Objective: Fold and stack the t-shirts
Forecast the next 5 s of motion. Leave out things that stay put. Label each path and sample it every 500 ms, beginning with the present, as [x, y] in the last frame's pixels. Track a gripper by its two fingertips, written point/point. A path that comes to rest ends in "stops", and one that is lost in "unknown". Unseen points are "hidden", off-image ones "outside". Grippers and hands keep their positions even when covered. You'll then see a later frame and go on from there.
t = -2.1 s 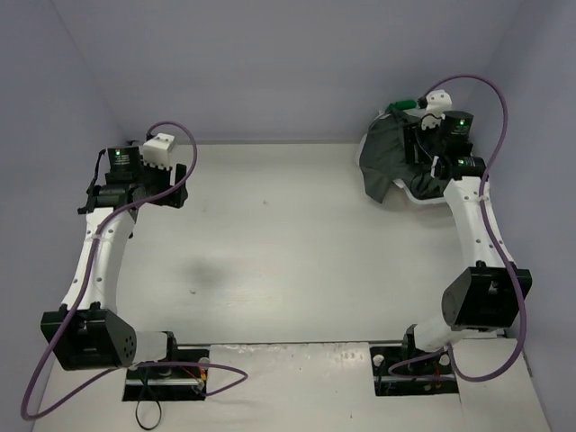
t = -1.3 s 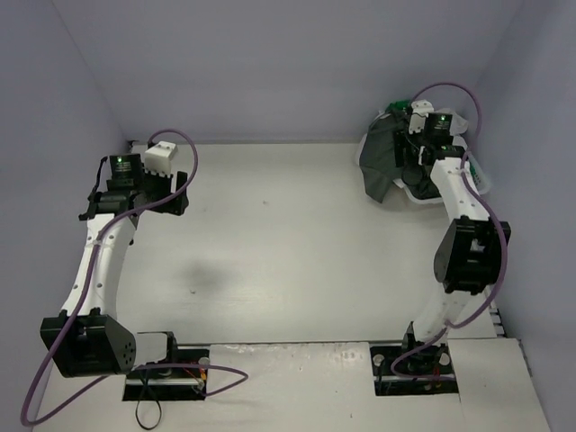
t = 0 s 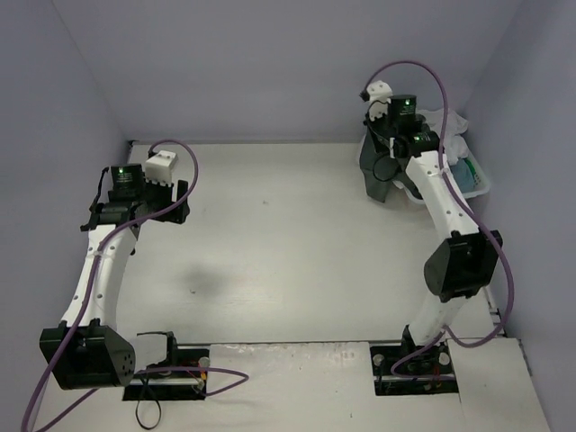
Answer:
dark grey-green t-shirt: [389, 158] [376, 171] [364, 179] [331, 184] [290, 202] [257, 223] [259, 237] [276, 248] [295, 247] [300, 247] [300, 247]
left gripper: [162, 180]/[184, 181] [164, 184]/[184, 186] [172, 182]/[191, 186] [174, 183]/[193, 189] [174, 189]/[192, 196] [174, 197]/[192, 204] [185, 201]/[203, 209] [201, 202]/[218, 212] [212, 204]/[229, 216] [219, 212]/[235, 225] [225, 226]/[239, 239]
right gripper: [374, 122]/[378, 121] [384, 115]/[388, 112] [352, 110]/[355, 105] [306, 122]/[308, 117] [277, 136]/[279, 131] [262, 138]/[264, 133] [285, 150]/[287, 146] [323, 167]/[326, 163] [352, 179]/[357, 177] [346, 181]/[359, 173] [338, 245]/[346, 229]

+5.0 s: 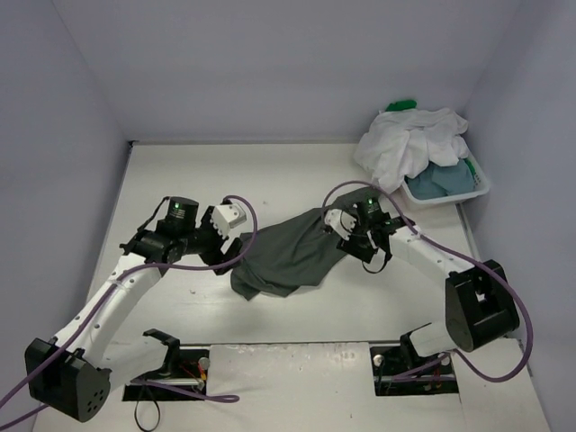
dark grey-green t-shirt: [300, 247] [300, 247] [300, 247] [300, 247] [300, 247] [300, 243] [302, 239] [302, 239] [302, 239] [302, 236] [301, 229]
left gripper: [225, 225]/[239, 239] [225, 228]/[239, 242] [225, 230]/[239, 244] [225, 231]/[239, 246] [233, 230]/[246, 244] [262, 238]/[271, 253] [298, 259]/[303, 276] [315, 274]/[318, 290] [319, 277]/[321, 288] [297, 259]/[297, 262] [251, 216]/[250, 221]
right gripper: [337, 245]/[347, 229] [342, 247]/[347, 230] [344, 250]/[346, 232] [340, 251]/[343, 234] [336, 246]/[339, 235] [335, 225]/[337, 222] [335, 207]/[337, 204] [336, 206]/[338, 203] [338, 206]/[340, 203] [347, 201]/[349, 198] [368, 185]/[370, 180]

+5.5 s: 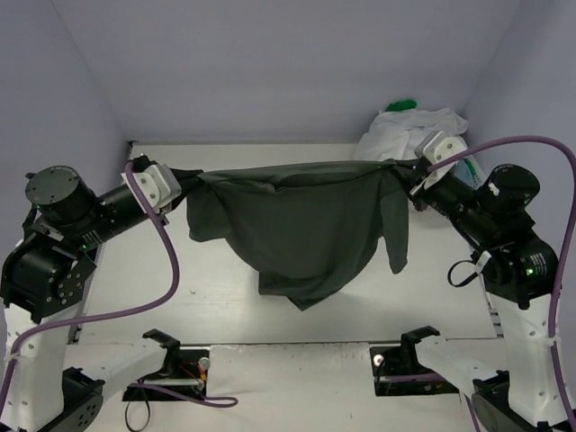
dark grey-green t-shirt: [300, 221] [272, 225] [274, 233] [280, 240] [284, 249] [278, 250] [266, 234] [252, 234] [249, 234] [253, 230] [262, 222]
left gripper: [202, 171]/[200, 177] [192, 151]/[187, 159] [218, 166]/[216, 171] [209, 202]/[205, 208] [192, 222]/[187, 229] [211, 186]/[210, 190] [217, 173]/[219, 176] [218, 180]/[221, 183] [210, 185]/[213, 187] [197, 193]/[199, 195] [193, 204]/[196, 206]
right gripper: [391, 167]/[392, 162] [390, 159]/[392, 152] [345, 161]/[347, 156] [354, 177]/[357, 172] [375, 186]/[378, 180] [336, 166]/[338, 162] [303, 164]/[308, 159] [276, 194]/[287, 182] [277, 248]/[289, 235] [288, 228]/[296, 220] [311, 195]/[317, 190]

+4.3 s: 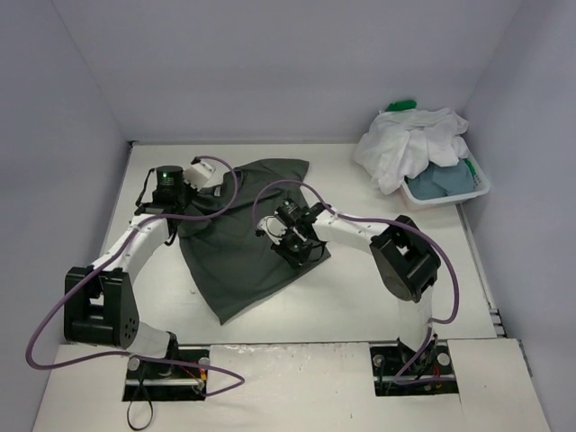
dark grey-green t-shirt: [248, 235] [258, 223] [268, 220] [268, 220] [268, 220] [268, 220] [263, 219] [257, 220] [224, 236] [213, 244] [224, 257]
left gripper: [200, 187]/[203, 190] [193, 200]/[195, 202] [194, 208]/[197, 211] [196, 211]/[199, 213] [196, 211]/[199, 213] [195, 211]/[198, 214] [193, 210]/[196, 213] [188, 207]/[191, 209] [130, 186]/[134, 191] [100, 180]/[105, 185] [138, 184]/[143, 188]
right gripper: [274, 248]/[285, 237] [305, 202]/[308, 200] [317, 186]/[327, 178] [307, 240]/[318, 225] [314, 269]/[323, 254] [313, 275]/[321, 261] [319, 250]/[324, 241] [328, 221]/[330, 217] [343, 207]/[345, 203] [354, 200]/[355, 195] [339, 224]/[341, 219]

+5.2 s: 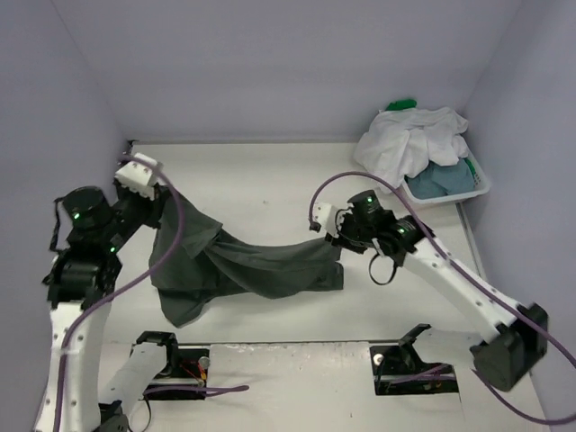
dark grey-green t-shirt: [229, 264] [231, 265] [231, 266] [231, 266] [231, 266] [235, 259] [238, 246] [240, 268] [253, 268] [255, 243] [258, 240]
left gripper: [164, 186]/[167, 190] [174, 190]/[177, 194] [181, 195]/[184, 199] [181, 197]/[184, 201] [181, 199]/[184, 202] [161, 192]/[165, 195] [109, 221]/[115, 226] [100, 253]/[106, 257] [137, 210]/[142, 214] [177, 186]/[181, 188] [189, 185]/[192, 186]
right gripper: [327, 241]/[329, 237] [310, 242]/[317, 232] [296, 247]/[304, 233] [290, 257]/[297, 243] [295, 253]/[297, 249] [315, 231]/[316, 227] [363, 211]/[365, 206] [391, 195]/[394, 190] [367, 199]/[369, 195] [346, 187]/[348, 185] [335, 178]/[337, 175]

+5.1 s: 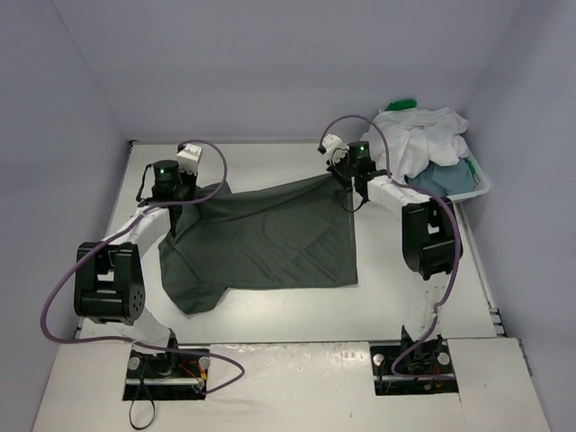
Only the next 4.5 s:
left gripper: [191, 185]/[194, 186] [194, 177]/[198, 178] [196, 169]/[202, 170] [187, 158]/[203, 159] [180, 141]/[198, 143] [183, 175]/[200, 182] [188, 217]/[203, 228] [194, 252]/[207, 265] [206, 268]/[216, 283] [221, 284]/[228, 301]
right gripper: [332, 175]/[335, 173] [328, 172]/[331, 170] [322, 169]/[328, 166] [322, 165]/[335, 159] [330, 161]/[344, 152] [326, 205]/[338, 192] [323, 249]/[331, 234] [321, 283]/[326, 268] [324, 272]/[328, 263] [328, 262]/[329, 258]

